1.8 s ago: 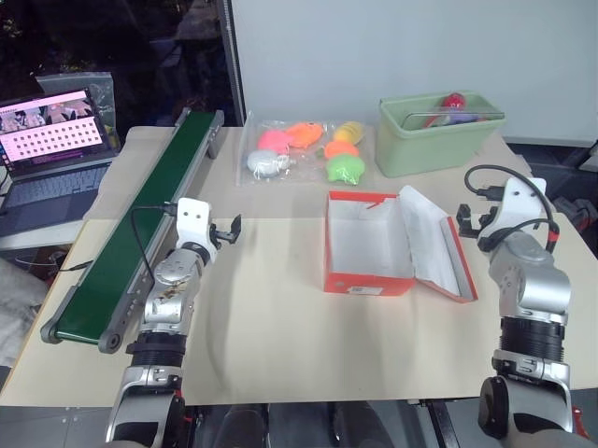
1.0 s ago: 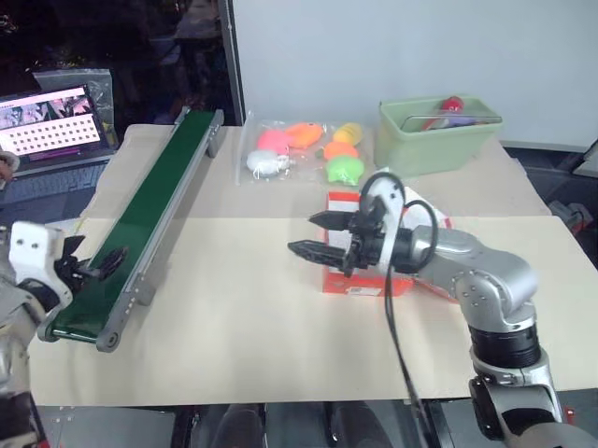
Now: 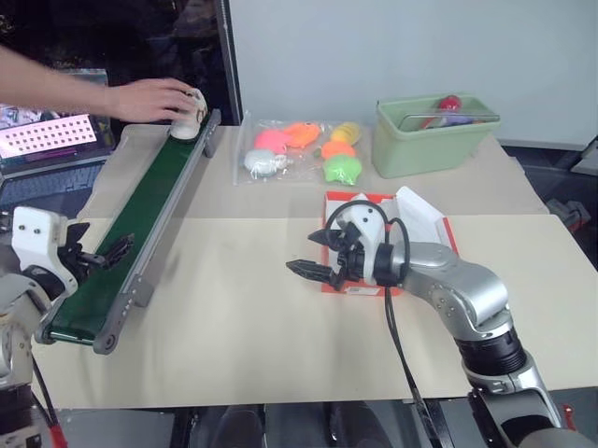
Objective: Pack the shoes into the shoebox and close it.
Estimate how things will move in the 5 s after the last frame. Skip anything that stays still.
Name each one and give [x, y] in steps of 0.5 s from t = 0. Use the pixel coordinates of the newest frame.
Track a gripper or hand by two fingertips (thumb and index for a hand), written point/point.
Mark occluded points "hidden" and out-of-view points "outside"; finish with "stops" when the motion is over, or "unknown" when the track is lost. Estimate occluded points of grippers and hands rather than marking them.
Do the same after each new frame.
white and brown shoe: [188, 115] [175, 138] [158, 165] [139, 198] [125, 219] [119, 227] [209, 157] [264, 168] [274, 177] stops
left gripper: [91, 224]/[134, 235] [94, 219]/[137, 231] [90, 226]/[133, 238] [86, 226]/[129, 237] [91, 235]/[133, 246] [97, 239]/[136, 250] [188, 182]/[226, 192] [239, 191]/[277, 201] [250, 196]/[287, 206] stops
right gripper: [286, 264]/[307, 237] [287, 263]/[309, 237] [287, 260]/[310, 236] [287, 259]/[310, 235] [286, 259]/[310, 235] [285, 259]/[309, 234] [280, 193]/[295, 197] [282, 181]/[297, 194] [277, 174]/[292, 191] [271, 171]/[287, 188] [273, 175]/[285, 186]

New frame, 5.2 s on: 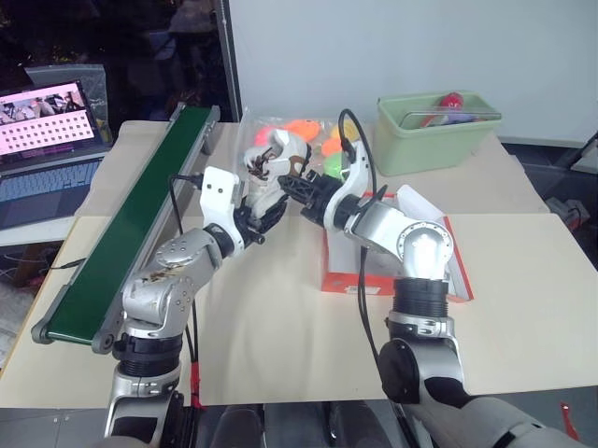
white and brown shoe: [275, 175] [278, 174] [391, 156] [389, 243] [381, 239] stops
white and brown shoe: hidden hidden hidden hidden hidden hidden [127, 107] [178, 126] [170, 148] [158, 176] [145, 204]
left gripper: [250, 191]/[287, 201] [252, 193]/[293, 217] [295, 226]/[321, 259] [305, 227]/[327, 267] [304, 222]/[327, 263] [202, 183]/[240, 204] [98, 188]/[144, 188] [107, 195]/[153, 203] [112, 213]/[154, 223] [113, 219]/[153, 227] [115, 224]/[152, 232]
right gripper: [278, 179]/[285, 186] [280, 174]/[288, 183] [393, 155]/[399, 161] [385, 237]/[391, 242] [366, 234]/[374, 238] [346, 200]/[359, 203] [283, 189]/[306, 170] [261, 267]/[278, 232] [265, 279]/[283, 247] [268, 276]/[288, 244] [272, 272]/[292, 242]
human hand: outside outside outside outside outside outside [108, 121]/[126, 108] [121, 119]/[134, 108] outside outside outside

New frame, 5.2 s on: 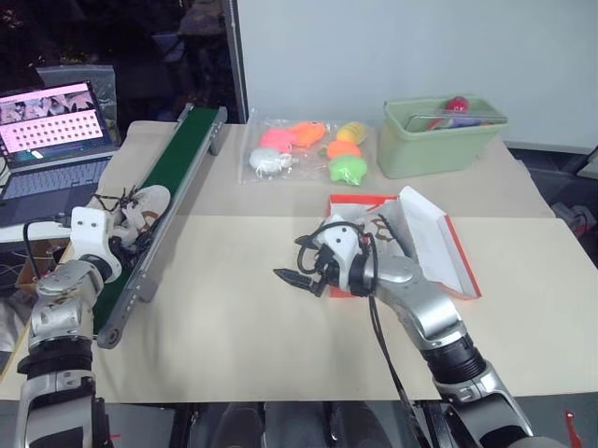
white and brown shoe: [140, 216] [197, 198] [262, 178] [279, 177] [282, 180] [288, 173] [325, 170] [368, 203] [365, 239] [356, 245] [355, 252]
left gripper: [116, 227]/[151, 233] [172, 210]/[204, 217] [237, 193]/[266, 200] [255, 193]/[283, 201] [259, 196]/[288, 204] [262, 196]/[294, 210] [272, 204]/[306, 227] [284, 223]/[313, 252] [290, 237]/[315, 272] [291, 241]/[314, 278] [292, 245]/[313, 283]
right gripper: [273, 271]/[294, 241] [278, 232]/[296, 225] [284, 189]/[298, 207] [283, 175]/[296, 199] [281, 177]/[294, 195] [293, 172]/[301, 183] [332, 161]/[339, 170] [368, 193]/[376, 197] [359, 232]/[366, 233] [347, 242]/[356, 240] [344, 249]/[353, 244]

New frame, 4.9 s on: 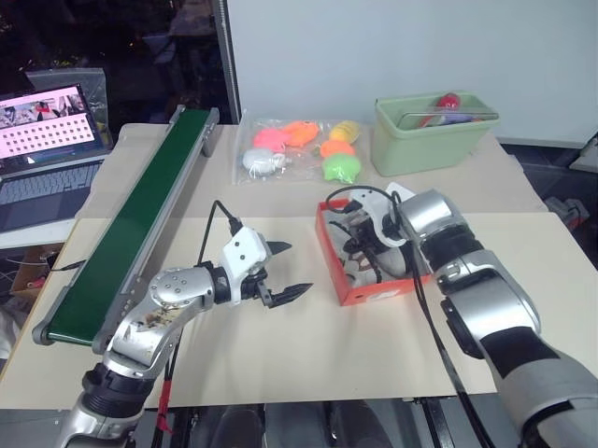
white and brown shoe: [384, 243] [387, 243] [390, 243] [392, 243] [384, 242] [380, 240] [377, 234] [375, 229] hidden hidden hidden
red shoebox with hinged lid: [390, 246] [393, 247] [397, 247] [399, 247] [392, 246] [389, 243] [387, 229] [385, 216] [366, 232] [362, 238] [362, 238]
left gripper: [292, 245]/[313, 284] [296, 246]/[316, 284] [301, 247]/[319, 286] [303, 252]/[320, 292] [307, 254]/[323, 294] [305, 255]/[322, 295] [303, 253]/[320, 293] [301, 252]/[319, 292] [301, 253]/[318, 292] [300, 252]/[317, 290] [298, 250]/[316, 287]
right gripper: [344, 247]/[353, 243] [363, 233]/[372, 232] [387, 213]/[396, 217] [442, 256]/[450, 263] [439, 288]/[447, 293] [440, 287]/[447, 289] [434, 265]/[442, 264] [429, 242]/[437, 239] [409, 220]/[417, 218] [379, 219]/[387, 216] [348, 239]/[355, 234]

